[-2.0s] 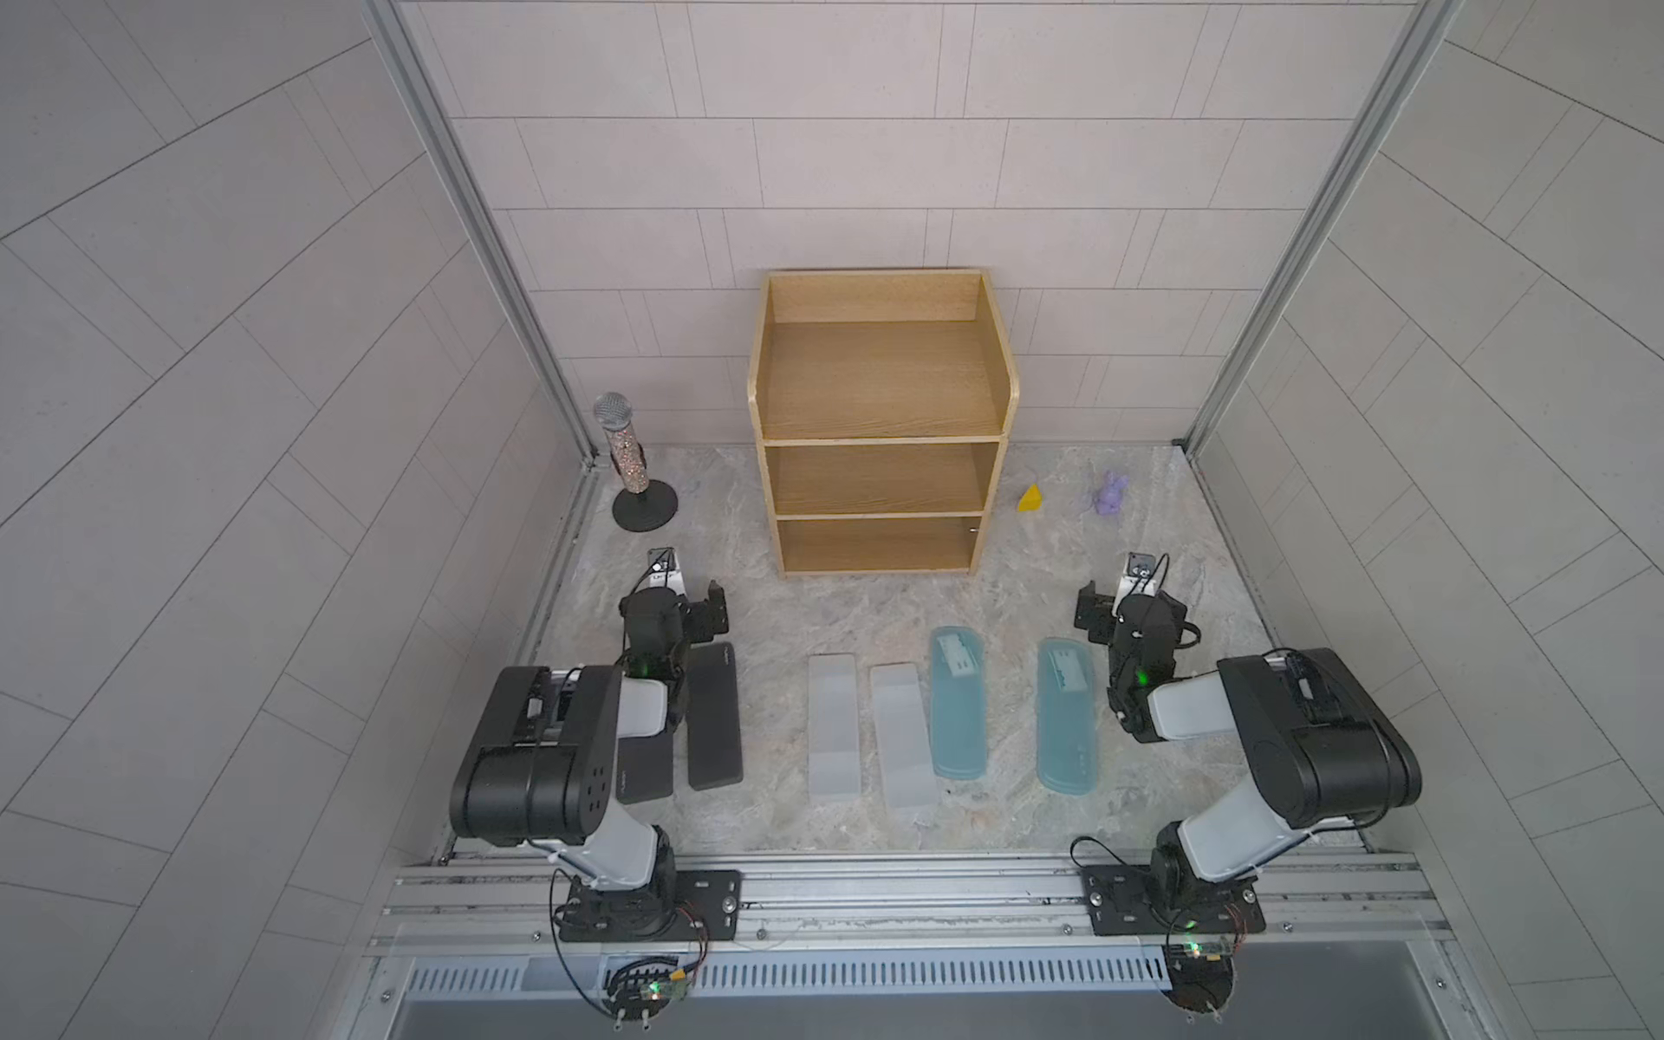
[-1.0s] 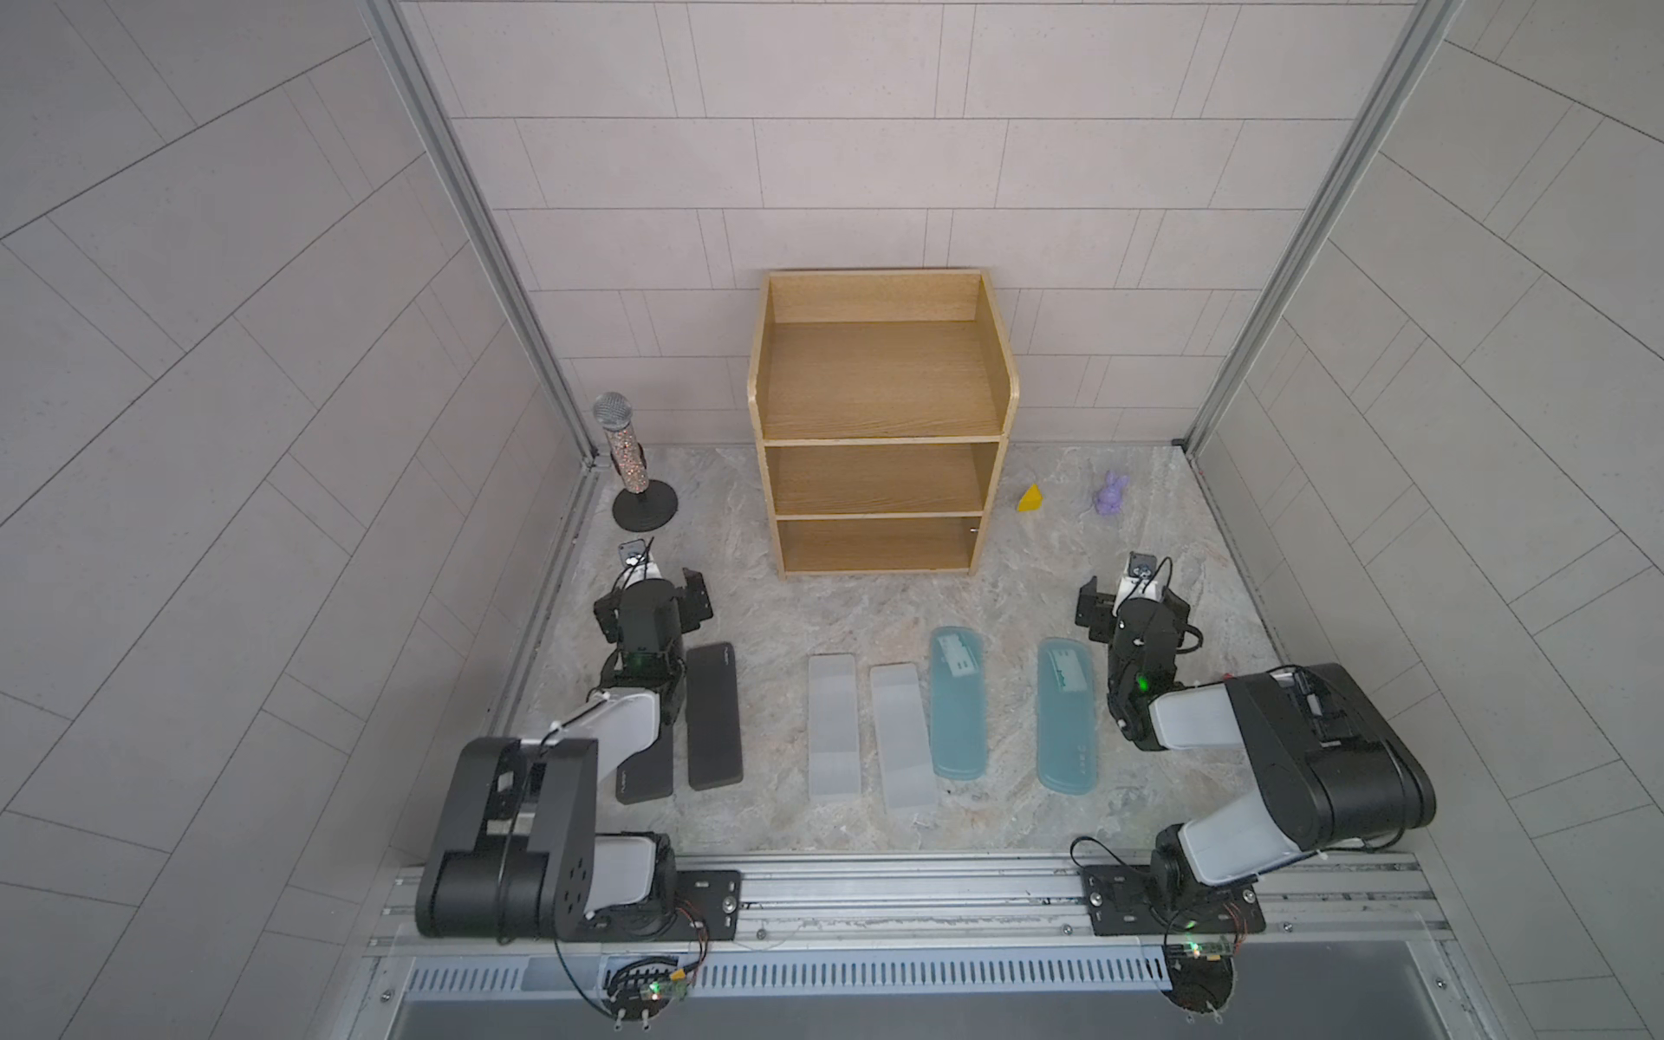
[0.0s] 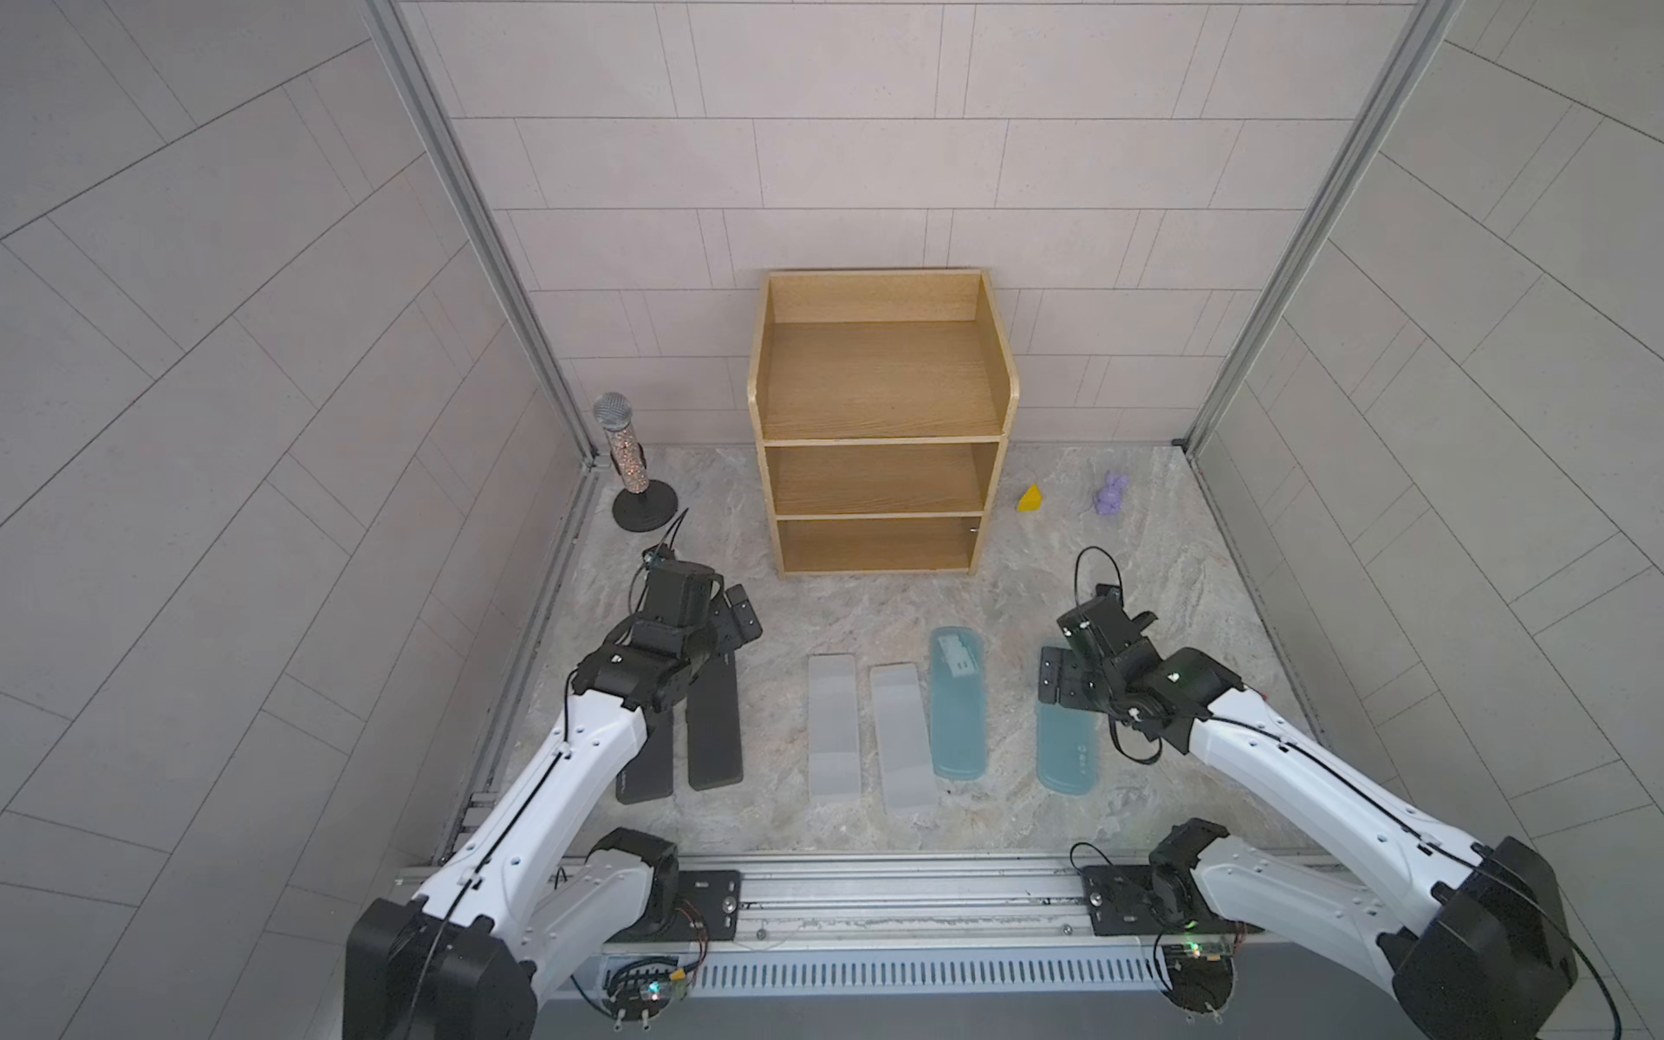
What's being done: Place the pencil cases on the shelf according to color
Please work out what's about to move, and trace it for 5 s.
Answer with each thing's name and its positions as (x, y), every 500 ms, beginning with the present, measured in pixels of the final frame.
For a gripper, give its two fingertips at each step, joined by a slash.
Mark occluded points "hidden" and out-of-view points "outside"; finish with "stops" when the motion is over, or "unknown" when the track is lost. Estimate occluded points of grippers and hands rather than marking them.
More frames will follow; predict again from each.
blue pencil case: (1066, 712) (1066, 712) (1066, 712) (1057, 710) (1045, 706) (1022, 655) (975, 559) (954, 434) (938, 370) (935, 341) (945, 352)
left gripper: (702, 580)/(746, 595) (731, 595)/(764, 616) (733, 595)/(767, 616) (737, 593)/(771, 614) (738, 593)/(772, 612) (741, 588)/(775, 608) (783, 525)/(811, 549) (803, 484)/(827, 512) (805, 498)/(829, 525) (807, 505)/(833, 531) (805, 511)/(832, 537)
right gripper: (1043, 658)/(1087, 647) (1040, 725)/(1089, 710) (1024, 744)/(1082, 731) (1022, 748)/(1077, 739) (1018, 757)/(1070, 749) (1001, 718)/(1053, 710) (962, 629)/(1009, 619) (944, 504)/(988, 494) (921, 435)/(967, 427) (910, 400)/(960, 395) (923, 402)/(972, 395)

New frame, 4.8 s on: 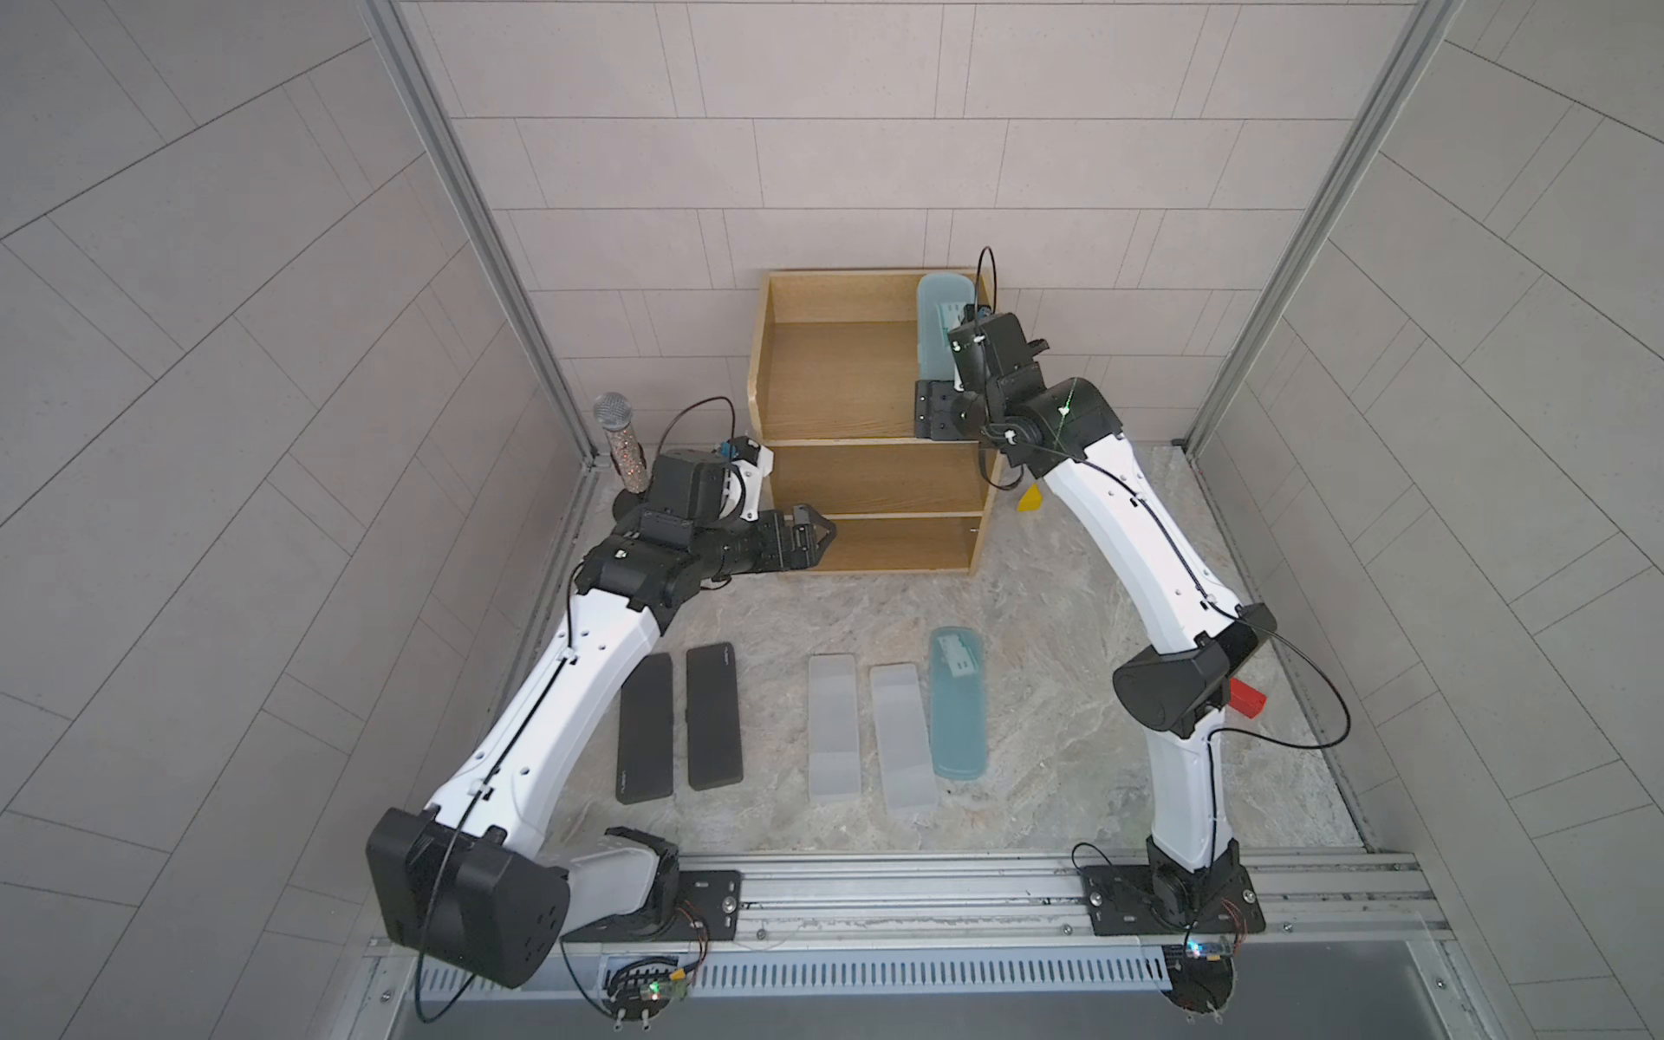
blue pencil case: (946, 341) (943, 369) (941, 387) stops
blue pencil case: (957, 699) (957, 699) (957, 699) (957, 699) (957, 699) (966, 698) (973, 697) (975, 697) (975, 697) (988, 706) (989, 652)
left gripper: (809, 507)/(835, 533) (801, 518)/(828, 544) (793, 548)/(821, 574) (785, 611)/(811, 637) (790, 660)/(819, 684) (800, 660)/(825, 685) (809, 662)/(832, 689) (816, 666)/(837, 694) (816, 663)/(837, 692) (816, 661)/(837, 687) (813, 602)/(835, 626)
right gripper: (918, 398)/(970, 393) (930, 407)/(974, 399) (958, 473)/(995, 463) (978, 660)/(1009, 647) (939, 712)/(983, 702) (953, 726)/(997, 714) (963, 739)/(1008, 726) (960, 745)/(1008, 733) (952, 748)/(1004, 738) (972, 758)/(1024, 745) (979, 717)/(1031, 702)

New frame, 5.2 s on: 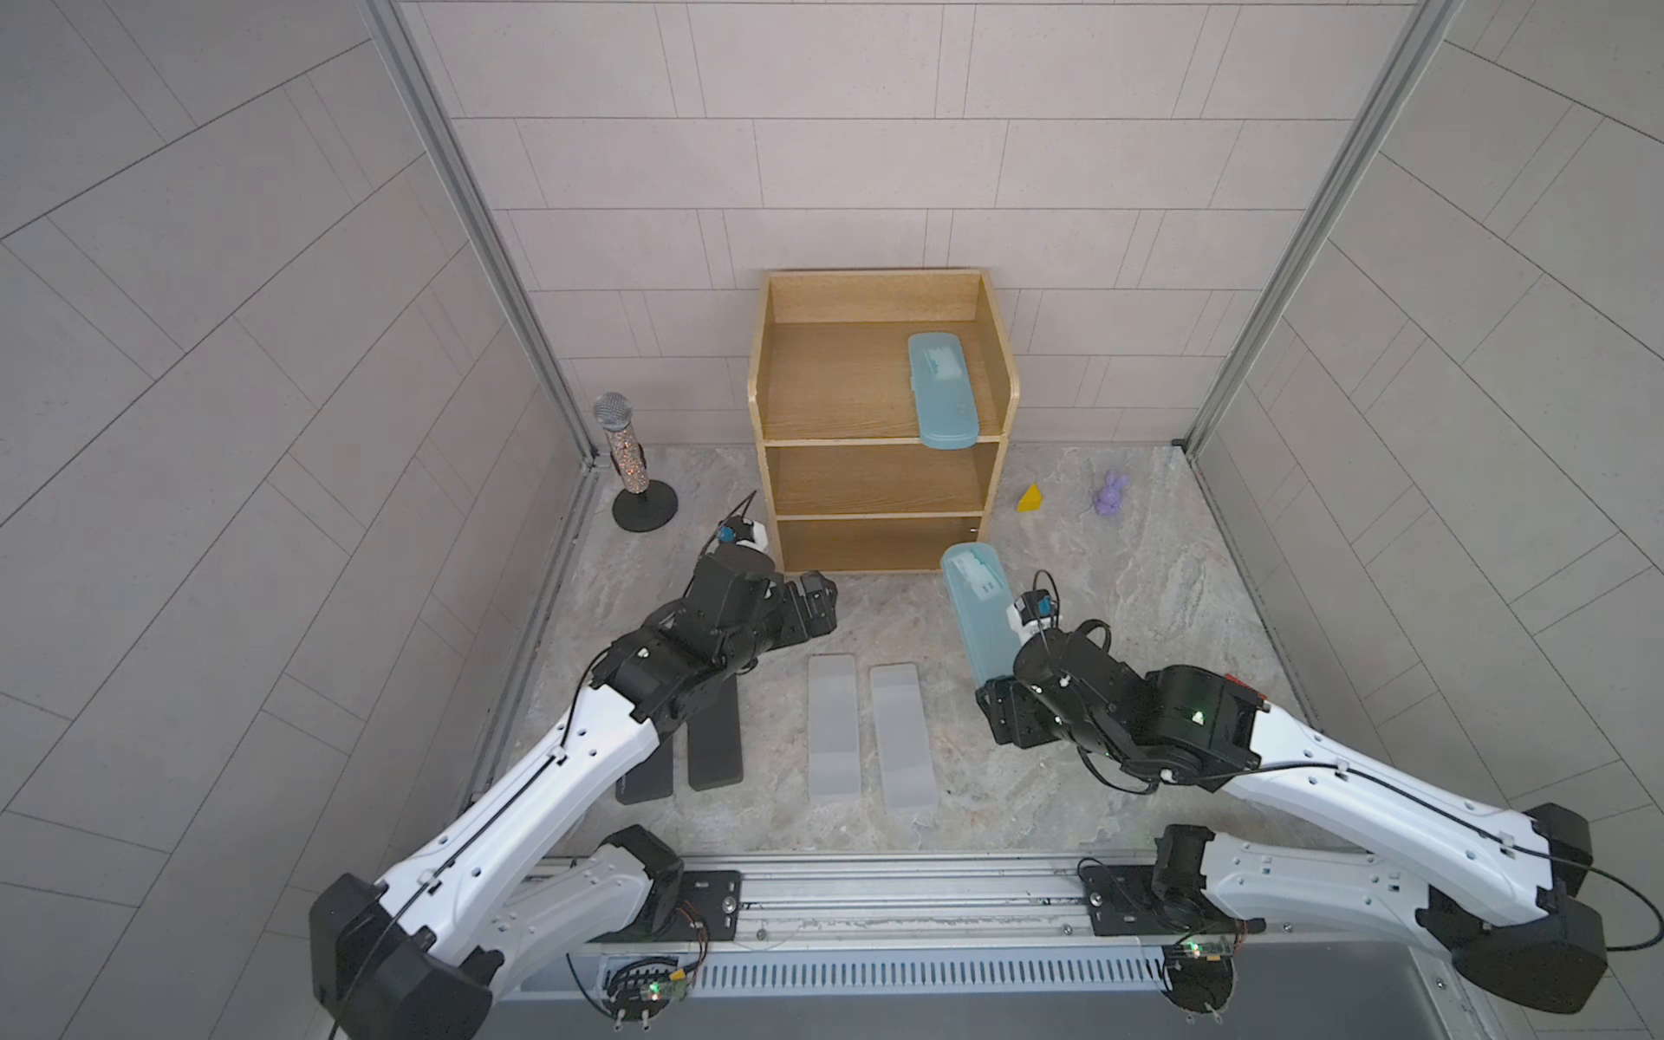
blue pencil case: (988, 627) (926, 512) (881, 403) (851, 357) (851, 359) (856, 378) (860, 397) stops
frosted white pencil case: (902, 733) (902, 733) (902, 733) (902, 733) (902, 733) (902, 733) (902, 733) (902, 733) (902, 733) (902, 733) (944, 720)
left gripper: (811, 575)/(835, 598) (785, 515)/(809, 541) (783, 510)/(806, 536) (783, 514)/(806, 538) (783, 520)/(807, 543) (784, 539)/(809, 562) (785, 558)/(811, 581) (793, 616)/(819, 642) (793, 647)/(819, 673) (793, 655)/(816, 681) (822, 666)/(842, 694)
right gripper: (980, 697)/(1032, 681) (918, 585)/(967, 567) (868, 476)/(915, 463) (834, 426)/(881, 417) (845, 433)/(891, 423) (895, 476)/(936, 470) (944, 519)/(982, 516) (946, 666)/(980, 653) (894, 733)/(933, 720) (866, 749)/(913, 736) (918, 733)/(962, 720)

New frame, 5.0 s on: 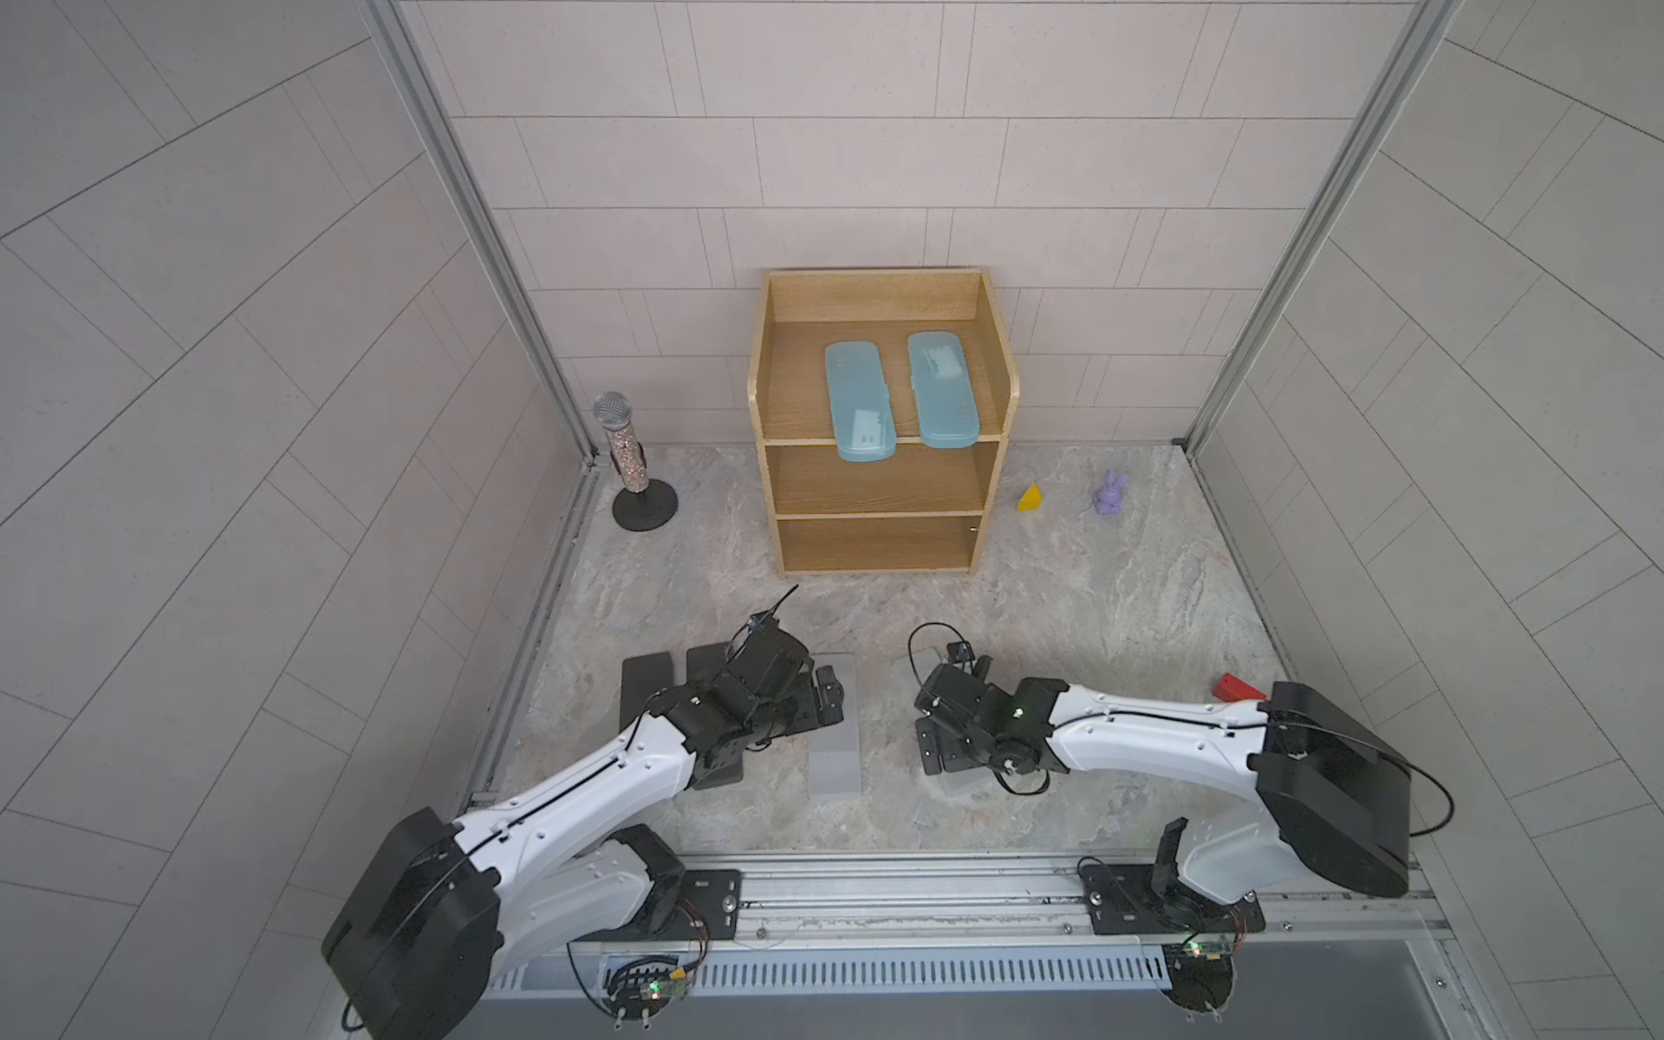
frosted white pencil case: (944, 720) (939, 718) (939, 718) (939, 720) (937, 723) (944, 717) (972, 690) (993, 642) (965, 588) (939, 548) (933, 513)
left gripper: (822, 666)/(842, 694) (811, 663)/(832, 689) (798, 671)/(822, 699) (806, 666)/(827, 692) (811, 669)/(831, 697) (810, 668)/(831, 697) (817, 655)/(838, 682) (827, 632)/(848, 660) (834, 609)/(854, 638) stops
right gripper: (918, 733)/(962, 720) (957, 754)/(991, 738) (936, 759)/(980, 744) (928, 767)/(978, 751) (926, 777)/(977, 763) (931, 773)/(980, 765) (960, 751)/(1008, 742) (978, 707)/(1027, 694) (950, 652)/(996, 641) (925, 607)/(969, 595) (916, 564)/(960, 555)

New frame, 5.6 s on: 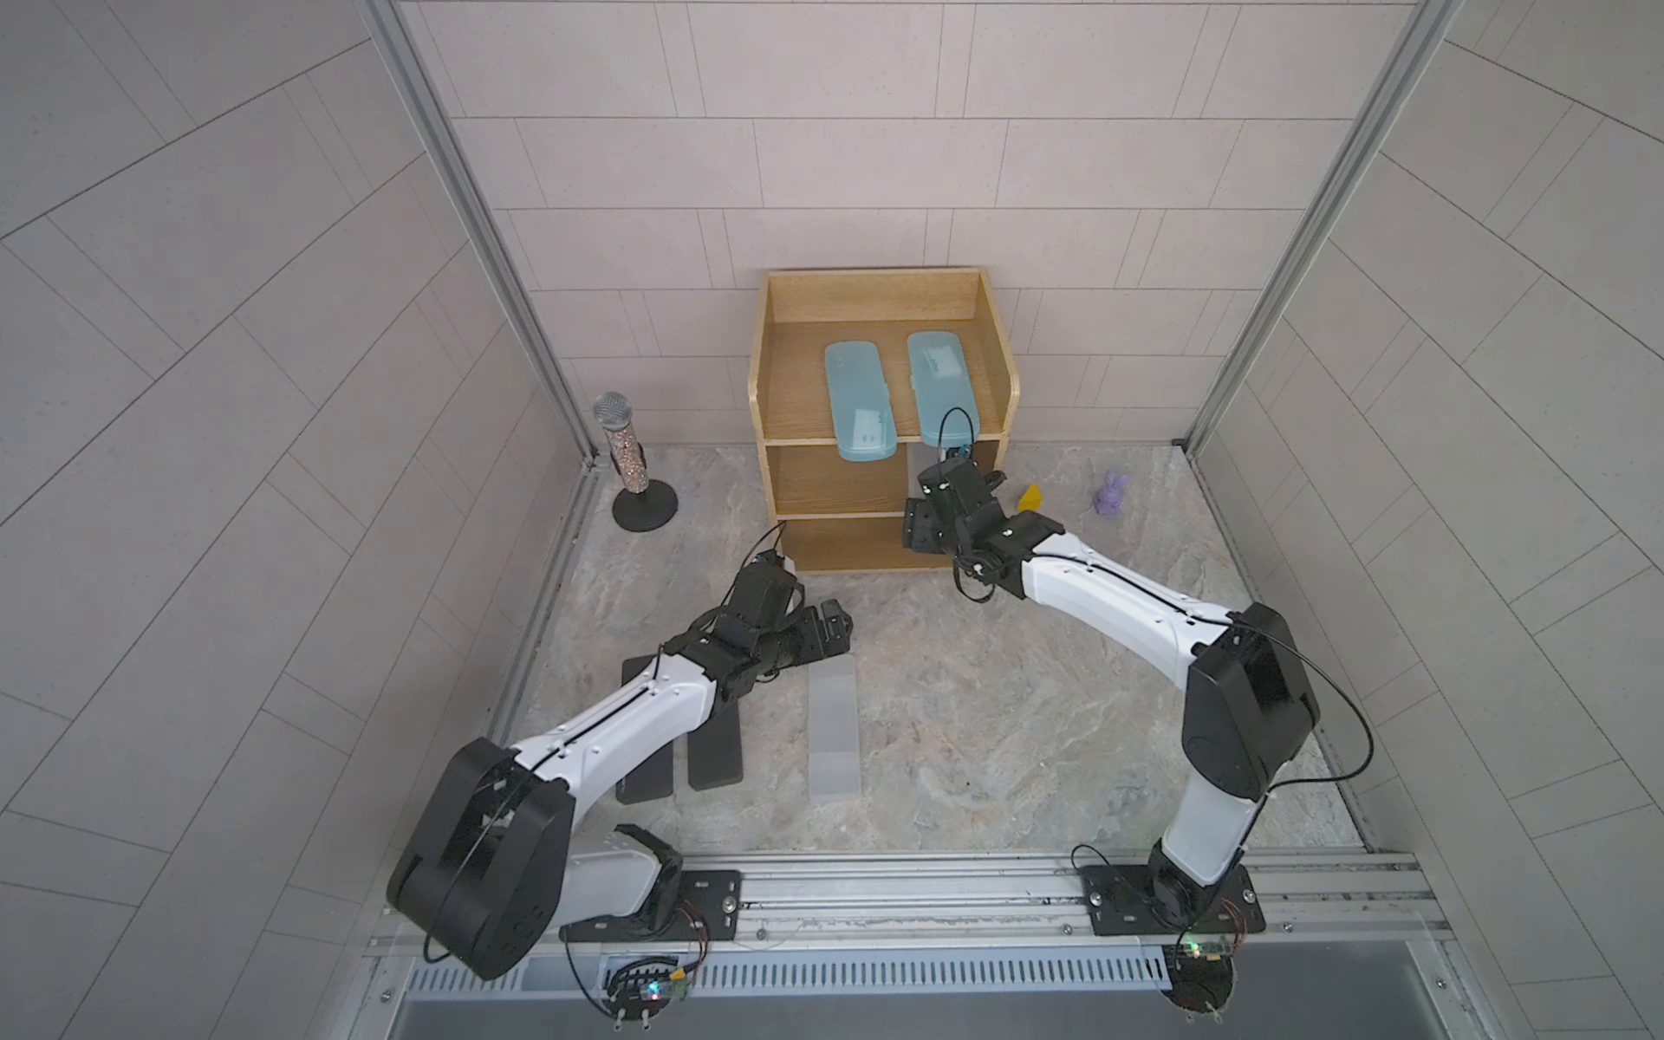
frosted white pencil case: (832, 723) (832, 723) (832, 723) (832, 723) (832, 723) (833, 722) (848, 716) (876, 704) (888, 698) stops
left gripper: (827, 601)/(850, 627) (827, 608)/(850, 634) (816, 616)/(840, 642) (811, 642)/(835, 671) (822, 663)/(843, 692) (835, 688)/(851, 722) (873, 722)/(880, 764) (912, 716)/(919, 759) (860, 699)/(874, 742) (761, 686)/(784, 728) (758, 682)/(777, 726)
right gripper: (905, 512)/(949, 507) (894, 515)/(941, 507) (913, 541)/(952, 530) (928, 554)/(959, 543) (930, 560)/(962, 549) (935, 594)/(969, 583) (962, 691)/(997, 682) (993, 705)/(1030, 700) (977, 714)/(1013, 707) (929, 727)/(964, 711) (896, 736)/(934, 718)

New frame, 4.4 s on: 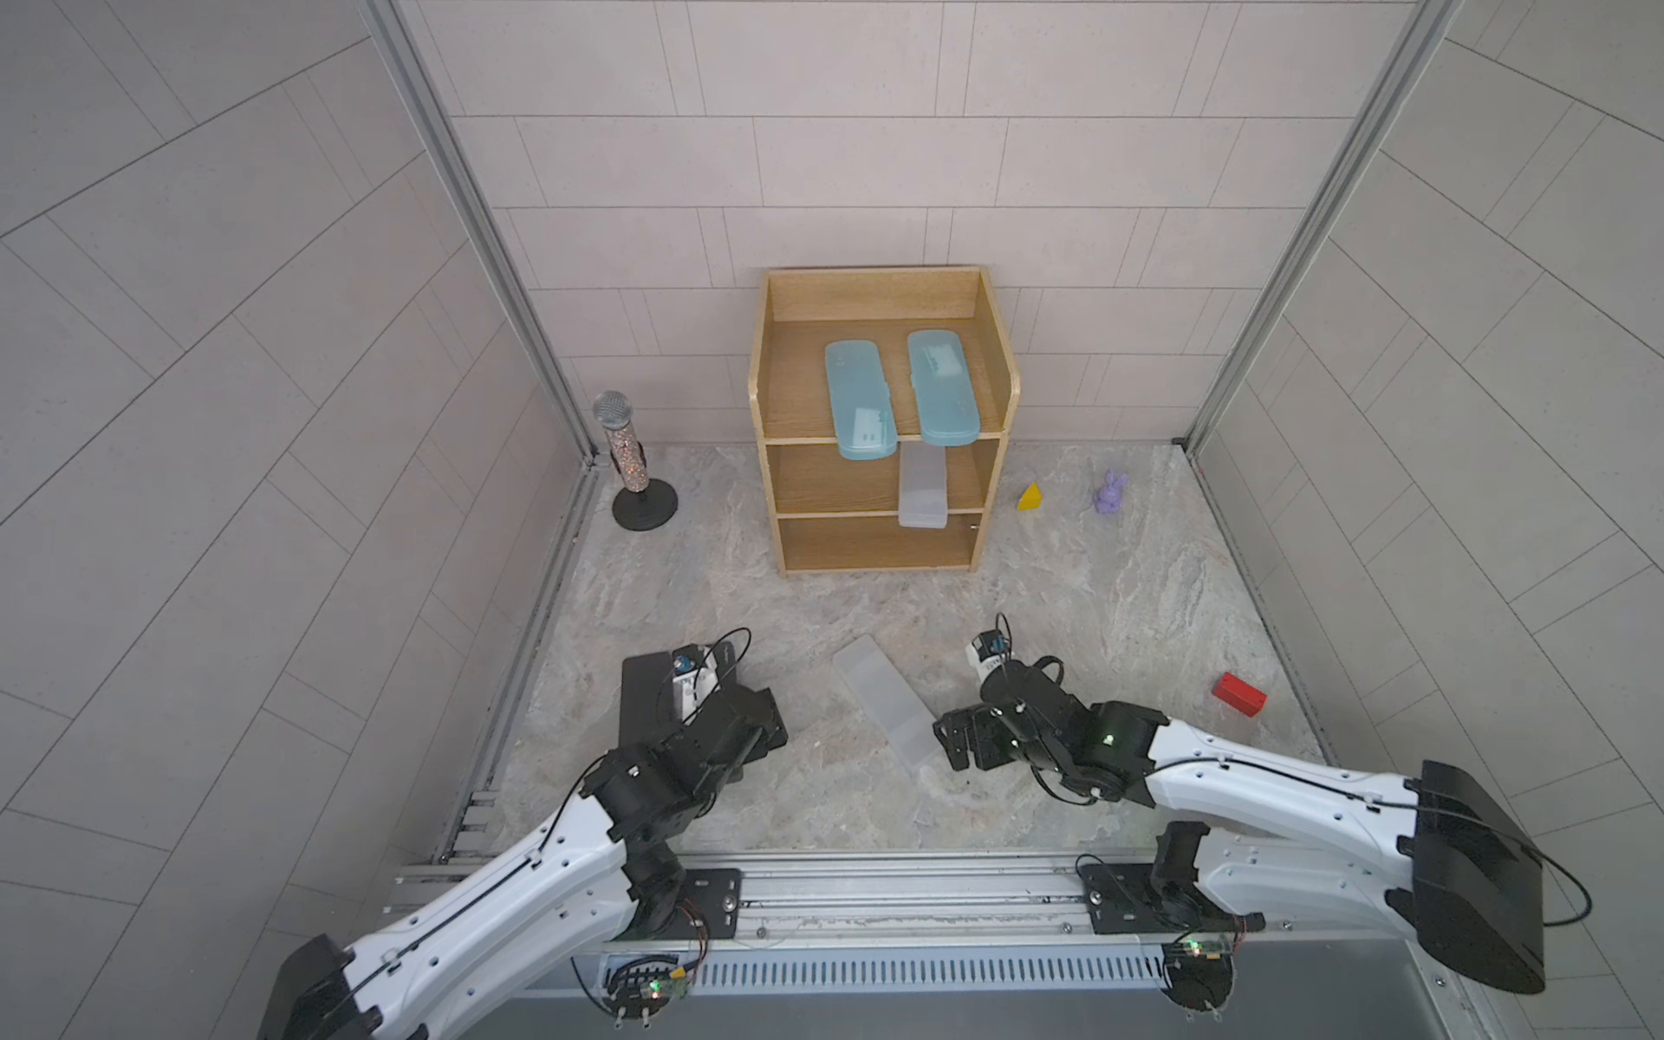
frosted white pencil case: (889, 697) (889, 697) (889, 697) (889, 697) (892, 699) (899, 670) (890, 605) (853, 536) (847, 498) (845, 478) (835, 476)
left gripper: (762, 686)/(785, 728) (758, 683)/(778, 726) (759, 680)/(780, 724) (759, 673)/(780, 715) (769, 671)/(787, 710) (784, 656)/(802, 695) (783, 653)/(801, 692) (781, 659)/(799, 696) stops
right gripper: (936, 725)/(970, 710) (902, 734)/(940, 717) (884, 741)/(926, 722) (881, 754)/(928, 731) (891, 756)/(938, 733) (899, 732)/(946, 716) (880, 672)/(927, 659) (836, 598)/(883, 587) (823, 549)/(871, 541) (822, 525)/(868, 517) (816, 520)/(863, 512)

